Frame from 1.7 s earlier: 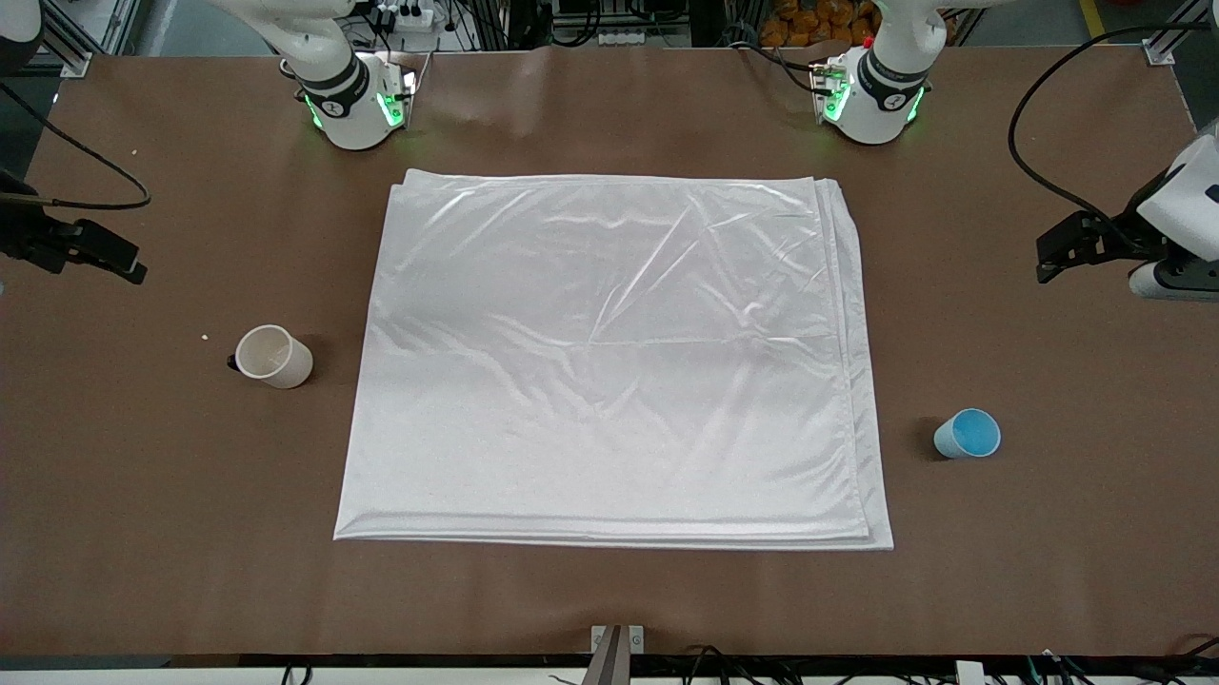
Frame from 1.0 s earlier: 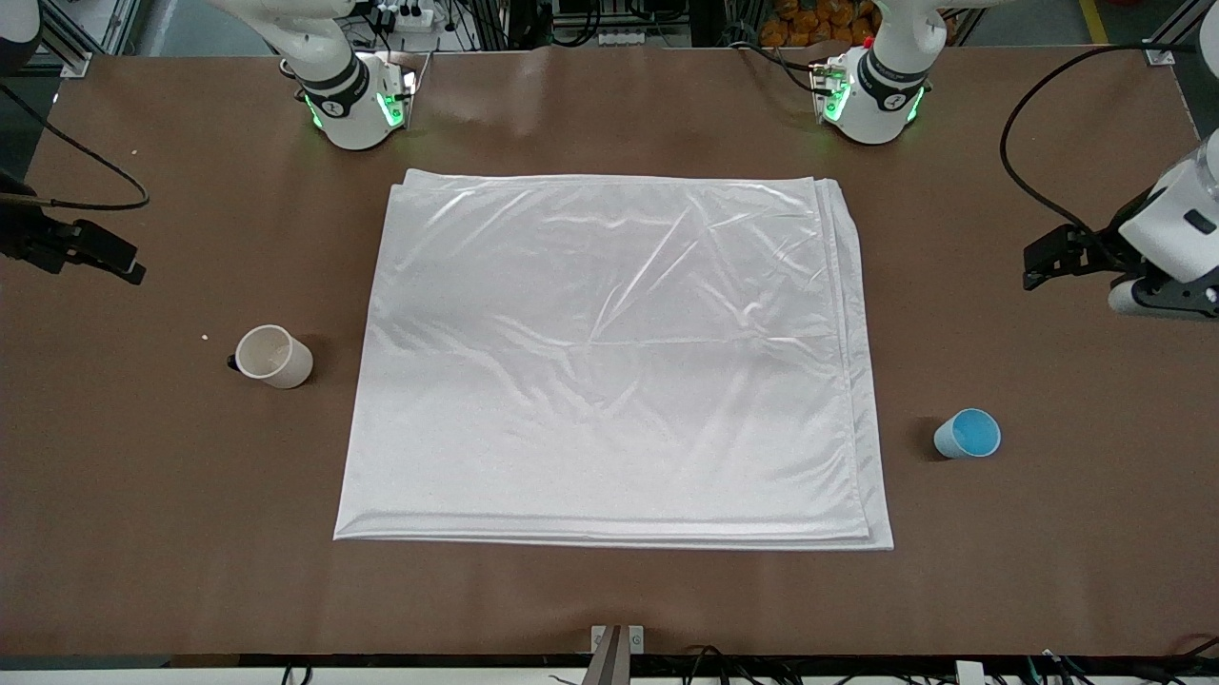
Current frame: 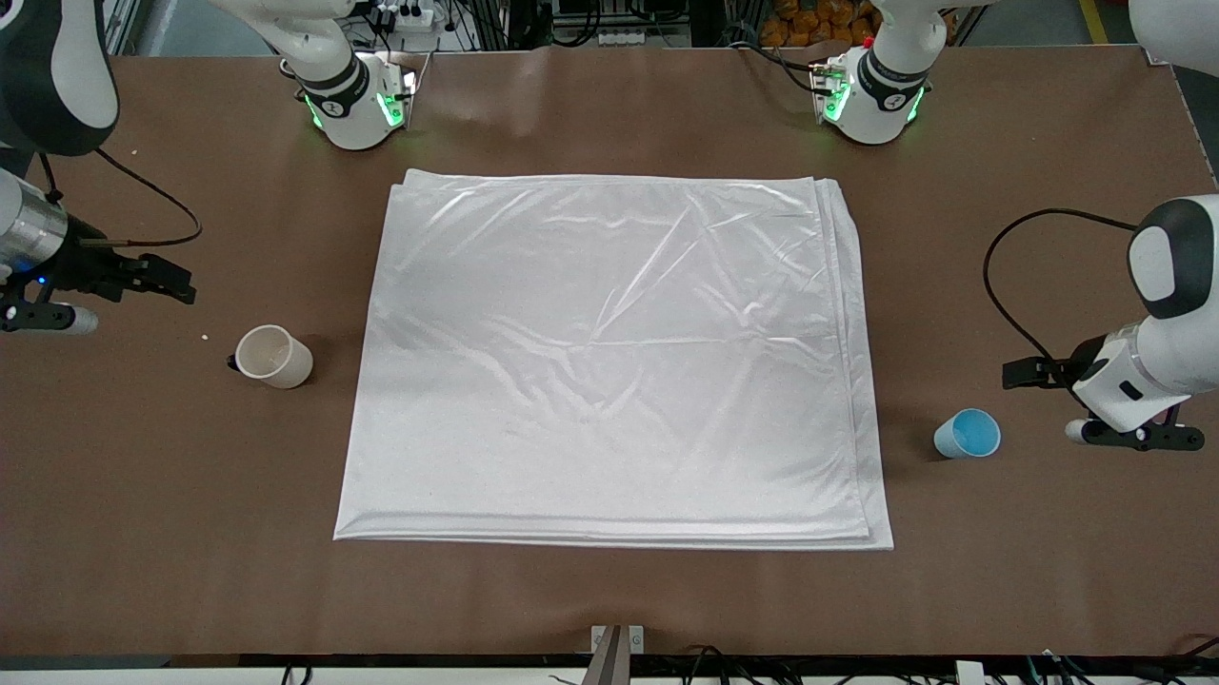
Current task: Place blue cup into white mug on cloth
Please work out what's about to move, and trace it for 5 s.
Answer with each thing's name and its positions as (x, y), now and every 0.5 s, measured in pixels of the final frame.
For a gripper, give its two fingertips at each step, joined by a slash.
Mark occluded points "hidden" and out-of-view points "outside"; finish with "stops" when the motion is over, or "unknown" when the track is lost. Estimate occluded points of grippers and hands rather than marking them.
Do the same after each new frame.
white mug: (272, 356) (272, 356) (272, 356) (272, 356) (272, 356) (272, 356) (272, 357) (272, 358) (302, 363) (412, 352) (530, 347)
blue cup: (968, 434) (968, 434) (968, 434) (968, 434) (976, 437) (990, 443) (1006, 443) (1022, 443) (1021, 434) (981, 424) (916, 414)
robot's left gripper: (1007, 384)/(1072, 387) (993, 419)/(1053, 422) (976, 428)/(1033, 431) (969, 433)/(1005, 435) (986, 440)/(989, 440) (1007, 449)/(1010, 449) (1040, 450)/(1043, 450) (1042, 448)/(1045, 448) (1045, 438)/(1048, 438) (997, 428)/(1000, 428) (933, 415)/(936, 414)
robot's right gripper: (122, 295)/(189, 297) (161, 330)/(221, 307) (186, 361)/(232, 324) (189, 387)/(217, 339) (213, 390)/(218, 339) (225, 398)/(224, 350) (231, 391)/(231, 348) (237, 375)/(237, 365) (253, 380)/(254, 370) (372, 371)/(373, 360) (491, 356)/(492, 346)

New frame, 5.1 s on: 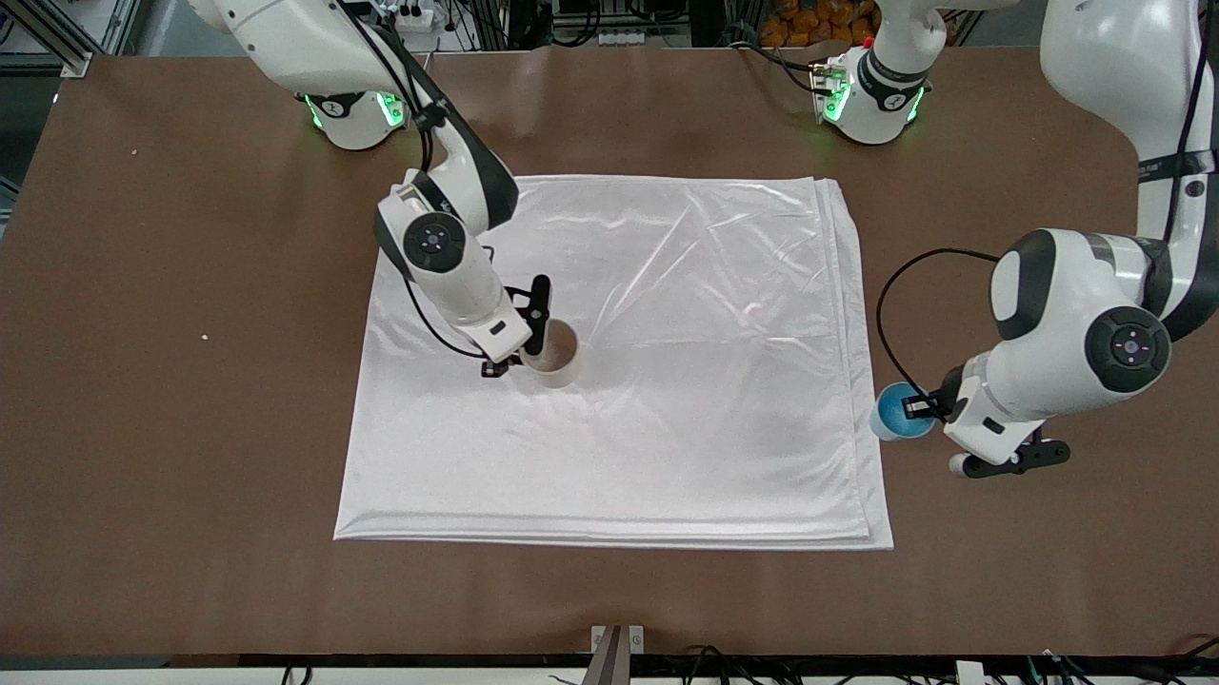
white mug: (551, 352) (587, 356) (601, 358) stops
blue cup: (903, 411) (821, 392) (764, 375) (717, 357) (668, 346) (626, 344) (606, 348) (601, 352) (600, 354) (600, 356) hidden
robot's left gripper: (918, 412)/(921, 411) (823, 389)/(825, 388) (781, 374)/(784, 374) (735, 355)/(737, 354) (692, 345)/(695, 344) (642, 339)/(645, 338) (625, 339)/(628, 339) (616, 343)/(619, 342) (618, 348)/(620, 348) (618, 352)/(622, 351) (600, 353)/(632, 348)
robot's right gripper: (508, 362)/(509, 352) (557, 365)/(558, 355) (549, 382)/(554, 349) (453, 364)/(474, 308) (282, 305)/(332, 249) (188, 277)/(258, 239) (137, 264)/(213, 244) (74, 256)/(151, 252) (67, 262)/(146, 258) (71, 267)/(148, 268) (74, 267)/(149, 270)

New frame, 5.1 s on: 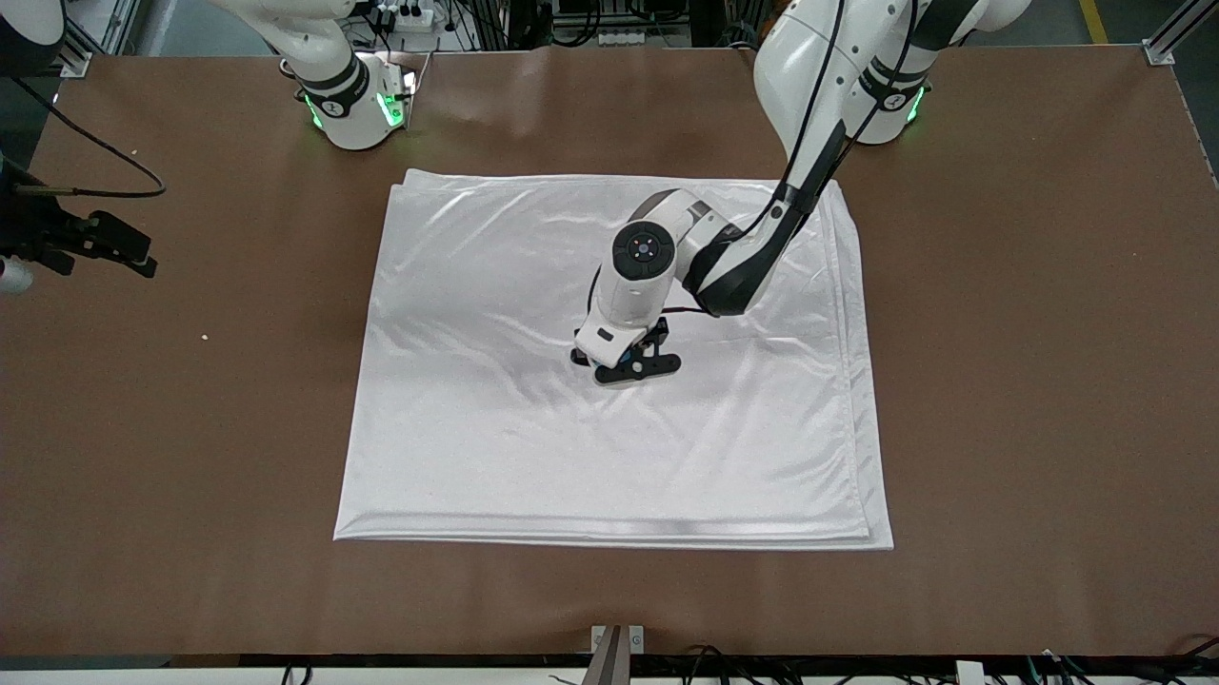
robot's left gripper: (595, 355)/(634, 348) (587, 361)/(641, 352) (633, 386)/(687, 375) (765, 436)/(822, 424) (914, 438)/(975, 430) (929, 397)/(990, 390) (958, 353)/(1021, 347) (1006, 288)/(1077, 283) (1032, 272)/(1107, 268) (1041, 266)/(1120, 270) (1038, 264)/(1118, 268)

